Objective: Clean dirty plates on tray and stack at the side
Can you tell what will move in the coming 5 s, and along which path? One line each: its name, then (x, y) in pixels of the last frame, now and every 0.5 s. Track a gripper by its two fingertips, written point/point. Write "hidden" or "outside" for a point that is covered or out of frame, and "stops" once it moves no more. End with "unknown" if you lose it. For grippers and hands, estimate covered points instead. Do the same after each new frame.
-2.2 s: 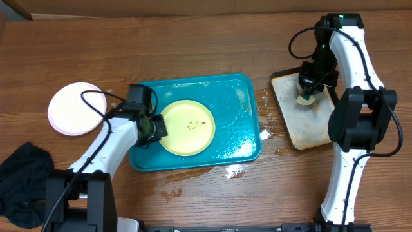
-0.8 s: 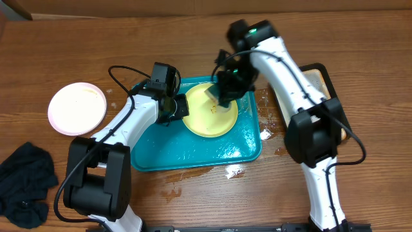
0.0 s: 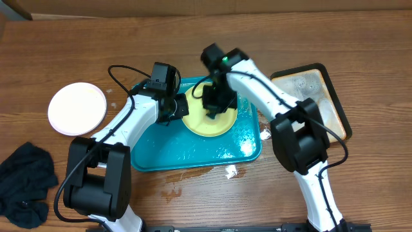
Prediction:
yellow plate: (209, 109) (212, 110) (226, 110) (229, 110) (229, 110) (230, 110) (231, 112) (233, 112) (232, 114) (232, 118) (233, 118)
green and yellow sponge: (212, 113) (207, 116) (225, 116) (229, 116) (229, 116) (230, 116) (233, 117) (248, 113) (231, 113) (223, 123) (231, 124)
robot's left gripper: (180, 112)/(180, 112) (184, 113)/(184, 113) (186, 115)/(186, 115) (186, 112)/(196, 111) (201, 114)/(209, 112) (205, 114)/(205, 114) (205, 115)/(205, 115) (206, 117)/(206, 117) stops
robot's right gripper: (211, 114)/(211, 114) (209, 116)/(209, 116) (232, 116)/(232, 116) (233, 115)/(233, 115) (232, 115)/(232, 115) (234, 115)/(234, 115) (235, 116)/(236, 116) (255, 112)/(255, 112) (222, 115)/(222, 115) (225, 130)/(225, 130) (245, 124)/(245, 124)

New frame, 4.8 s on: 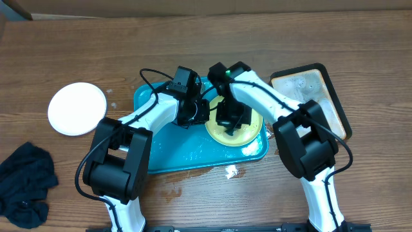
yellow plate: (234, 119) (233, 116) (230, 113) (223, 113) (215, 113) (212, 113) (211, 112) (205, 114) (187, 119) (172, 100) (159, 90)
green and yellow sponge: (230, 128) (232, 118) (233, 111) (226, 116) (218, 121) (221, 114) (225, 104) (233, 94) (254, 86) (269, 83) (291, 87)
robot's left gripper: (206, 119)/(206, 119) (206, 119)/(206, 119) (204, 119)/(204, 119) (194, 119)/(194, 119) (185, 117)/(185, 117) (185, 118)/(185, 118) (184, 119)/(184, 119) (180, 118)/(180, 118) (155, 126)/(155, 126) (147, 93)/(147, 93) (138, 91)/(138, 91)
robot's right gripper: (234, 130)/(235, 130) (249, 117)/(249, 117) (226, 112)/(226, 112) (212, 120)/(212, 120) (216, 124)/(216, 124) (230, 123)/(231, 123) (235, 120)/(235, 120) (231, 90)/(231, 90) (261, 82)/(262, 82) (268, 78)/(268, 78) (290, 78)/(290, 78)

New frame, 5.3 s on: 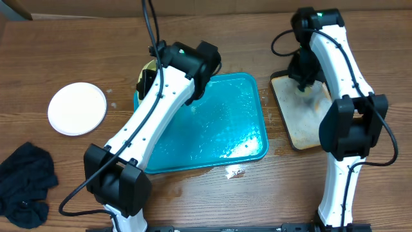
yellow plate: (152, 84) (166, 87) (165, 86) (165, 86) (165, 86) (169, 87) (192, 95) (186, 88) (161, 69) (157, 64) (129, 67)
green and yellow sponge: (304, 90) (305, 109) (304, 109) (304, 109) (304, 109) (304, 109) (304, 109) (306, 110) (308, 111) (311, 112) (312, 112)
robot's left gripper: (139, 88)/(139, 88) (150, 85)/(150, 85) (149, 82)/(149, 82) (149, 82)/(149, 82) (149, 82)/(149, 82) (149, 82)/(149, 82) (167, 89)/(167, 89) (153, 84)/(153, 84) (120, 78)/(120, 78) (121, 76)/(121, 76) (100, 76)/(101, 75)
robot's right gripper: (307, 87)/(307, 87) (307, 109)/(307, 109) (306, 109)/(307, 109) (306, 108)/(307, 108) (306, 108)/(306, 108) (306, 108)/(306, 108) (306, 108)/(306, 108) (306, 108)/(306, 108) (295, 106)/(312, 112) (290, 101)/(320, 110) (299, 74)/(333, 84)

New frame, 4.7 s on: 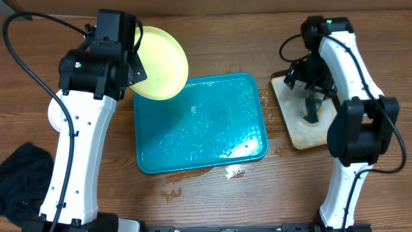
yellow plate: (157, 63) (110, 70) (110, 100) (75, 102) (79, 104) (71, 107) (75, 105) (75, 106) (74, 108) (78, 107) (79, 104)
robot's left gripper: (121, 74)/(122, 74) (82, 87)/(82, 87) (84, 118)/(84, 118) (56, 126)/(56, 126) (63, 128)/(63, 128) (53, 130)/(53, 130) (56, 128)/(56, 128) (61, 127)/(61, 126) (54, 131)/(54, 131) (50, 142)/(64, 116) (71, 117)/(91, 96)
robot's right gripper: (293, 89)/(324, 99) (295, 72)/(329, 81) (285, 76)/(318, 83) (277, 81)/(310, 85) (277, 85)/(310, 89) stops

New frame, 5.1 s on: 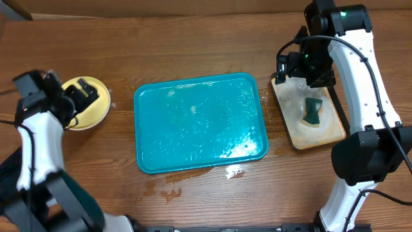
robot's left gripper: (75, 107)/(97, 87) (101, 91)/(135, 86) (103, 100)/(146, 106) (100, 106)/(144, 113) (100, 107)/(144, 114) (108, 109)/(150, 118) (101, 94)/(147, 105) (98, 85)/(146, 98) (75, 119)/(137, 136) (93, 151)/(147, 165) (117, 140)/(158, 151)
robot's right gripper: (277, 83)/(310, 85) (276, 77)/(309, 79) (276, 72)/(308, 74) (276, 68)/(309, 69) stops

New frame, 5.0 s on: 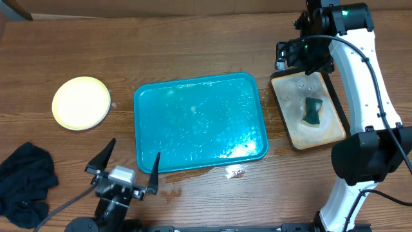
robot's left gripper: (117, 140)/(158, 151) (111, 147)/(145, 142) (109, 153)/(141, 144) (110, 152)/(142, 143) (114, 145)/(145, 139) (112, 144)/(144, 137) (106, 139)/(139, 132) (83, 139)/(127, 134) (92, 143)/(133, 139) (110, 143)/(147, 142) (116, 148)/(149, 144)

